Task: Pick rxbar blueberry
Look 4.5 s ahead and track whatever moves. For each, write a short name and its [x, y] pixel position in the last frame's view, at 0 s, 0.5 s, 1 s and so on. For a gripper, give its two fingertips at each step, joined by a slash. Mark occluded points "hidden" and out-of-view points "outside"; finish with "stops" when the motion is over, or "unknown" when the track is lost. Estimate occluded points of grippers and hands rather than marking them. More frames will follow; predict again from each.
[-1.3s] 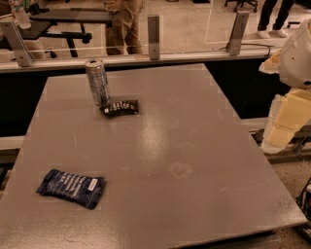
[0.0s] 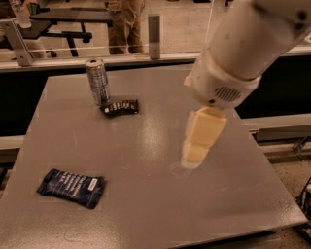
blue RXBAR blueberry bar: [71, 188] [71, 188] [71, 188] [71, 188] [71, 188] [71, 188] [69, 188] [73, 181] [80, 160] [84, 142]
robot gripper: [190, 166]/[188, 152] [151, 183]/[150, 166] [117, 190]/[117, 172] [97, 201]/[99, 180] [83, 212]/[86, 189] [74, 213]/[77, 188] [69, 201]/[71, 185] [72, 192]/[74, 178] [79, 171]/[81, 159] [84, 151]/[86, 140]

